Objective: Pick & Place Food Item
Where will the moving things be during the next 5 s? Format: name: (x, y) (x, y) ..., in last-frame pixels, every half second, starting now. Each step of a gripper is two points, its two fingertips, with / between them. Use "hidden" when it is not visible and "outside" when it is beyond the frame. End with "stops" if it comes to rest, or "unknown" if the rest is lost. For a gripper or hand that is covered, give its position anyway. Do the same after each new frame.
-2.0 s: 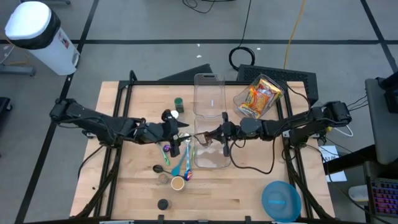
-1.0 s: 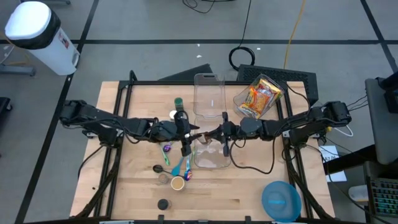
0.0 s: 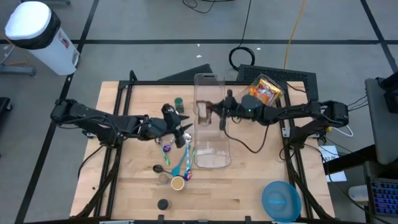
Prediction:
brown spice jar: (202, 111) (201, 119) (200, 128) (200, 128) (200, 126) (199, 125) (202, 119) (212, 93) (218, 81) (219, 85) (219, 86)
robot's left gripper: (190, 117)/(193, 123) (196, 122)/(197, 128) (201, 127)/(201, 130) (199, 127)/(199, 127) (198, 126)/(198, 127) (198, 126)/(198, 126) (191, 116)/(193, 123) (182, 113)/(185, 123) (180, 109)/(184, 119) stops
robot's right gripper: (207, 106)/(207, 106) (204, 122)/(204, 122) (204, 125)/(204, 125) (211, 120)/(212, 111) (202, 126)/(202, 114) (202, 123)/(202, 118) (207, 121)/(207, 121) (213, 86)/(213, 86) (220, 79)/(220, 79) (220, 84)/(220, 84) (219, 84)/(221, 81)

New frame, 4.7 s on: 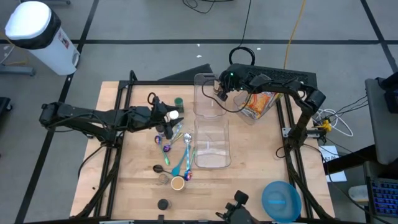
robot's left gripper: (179, 108)/(184, 117) (179, 107)/(184, 117) (172, 95)/(179, 102) (177, 95)/(183, 102) (175, 97)/(183, 106) (175, 101)/(180, 106) (176, 91)/(181, 96) (187, 75)/(192, 80) (195, 80)/(200, 85) (196, 93)/(201, 99) (199, 104)/(203, 110)
robot's right gripper: (219, 84)/(219, 84) (219, 82)/(223, 76) (220, 98)/(223, 90) (222, 114)/(224, 105) (223, 119)/(224, 110) stops

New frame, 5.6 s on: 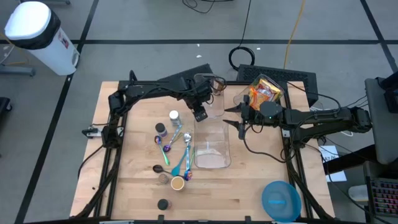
purple spice jar with black lid: (161, 129) (161, 129) (161, 129) (161, 129) (161, 129) (161, 129) (161, 129) (162, 131) (164, 127) (172, 123) (185, 128)
robot's left gripper: (197, 107)/(200, 113) (198, 103)/(204, 115) (189, 93)/(194, 104) (167, 106)/(171, 117) (153, 125)/(157, 134) (156, 131)/(159, 140) (160, 127)/(163, 138) (162, 131)/(165, 137) (166, 129)/(168, 133) (174, 122)/(176, 127) (185, 128)/(186, 133)
robot's right gripper: (223, 119)/(225, 110) (223, 119)/(225, 111) (224, 121)/(225, 112) (224, 121)/(225, 113) (224, 121)/(225, 112) (223, 121)/(225, 112) (223, 121)/(225, 112) (223, 121)/(225, 112) (223, 120)/(225, 112) (221, 119)/(222, 110) (200, 122)/(201, 106)

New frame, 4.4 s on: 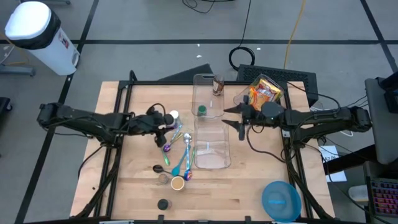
purple spice jar with black lid: (169, 122) (182, 127) (186, 128) (186, 128) (192, 122) (197, 111) (201, 96) (203, 87) stops
robot's left gripper: (172, 122)/(174, 127) (183, 127)/(185, 132) (186, 129)/(187, 134) (186, 130)/(187, 135) (185, 126)/(188, 137) (180, 118)/(184, 132) (182, 119)/(186, 132) (182, 116)/(186, 130) (182, 116)/(187, 130) (171, 112)/(176, 126) (156, 110)/(165, 119)
robot's right gripper: (222, 120)/(224, 111) (205, 121)/(207, 106) (188, 134)/(187, 120) (185, 132)/(185, 121) (187, 130)/(187, 122) (197, 103)/(200, 95) (203, 82)/(207, 76) (200, 87)/(203, 82) (198, 87)/(204, 78) (201, 93)/(207, 79) (210, 108)/(215, 91)

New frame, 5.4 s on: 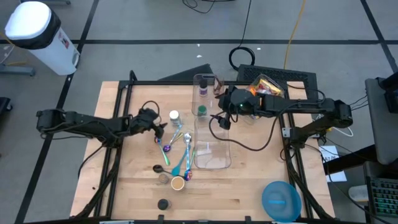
white-lidded spice jar: (175, 118) (175, 118) (176, 117) (178, 117) (175, 119) (184, 126) (192, 131) (196, 133) (199, 125) (202, 110) (204, 99)
robot's left gripper: (160, 115)/(168, 124) (170, 116)/(176, 126) (178, 114)/(182, 126) (180, 116)/(183, 123) (176, 115)/(179, 122) (187, 126)/(189, 133) (199, 136)/(199, 144) (198, 134)/(199, 142) (192, 127)/(193, 143) (193, 128)/(194, 140) (193, 129)/(194, 140)
robot's right gripper: (211, 115)/(216, 98) (209, 114)/(214, 97) (209, 114)/(214, 97) (209, 114)/(214, 97) (205, 121)/(208, 104) (200, 126)/(201, 108) (193, 139)/(194, 122) (194, 136)/(194, 127) (203, 128)/(203, 119) (208, 94)/(212, 87) (201, 98)/(204, 92)

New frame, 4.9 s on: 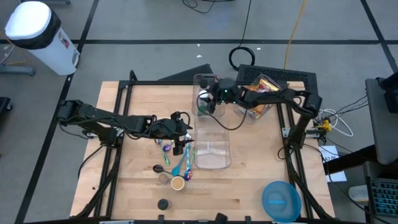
black spoon: (168, 172) (168, 172) (168, 172) (168, 172) (168, 172) (168, 172) (168, 172) (168, 172) (171, 174) (175, 176) (176, 176)
iridescent scoop: (188, 175) (188, 175) (188, 175) (188, 175) (188, 175) (188, 175) (188, 175) (188, 175) (191, 175) (196, 176) (196, 176)
robot's left gripper: (193, 128)/(194, 140) (193, 129)/(194, 140) (192, 129)/(194, 140) (181, 121)/(182, 134) (172, 117)/(174, 128) (173, 118)/(175, 128) (166, 152)/(163, 163) (156, 166)/(153, 176) (165, 171)/(161, 182) (169, 175)/(165, 186) (172, 174)/(167, 185)
robot's right gripper: (201, 97)/(204, 91) (200, 100)/(204, 92) (204, 99)/(210, 86) (233, 118)/(237, 105) (239, 133)/(240, 117) (236, 137)/(236, 122) stops

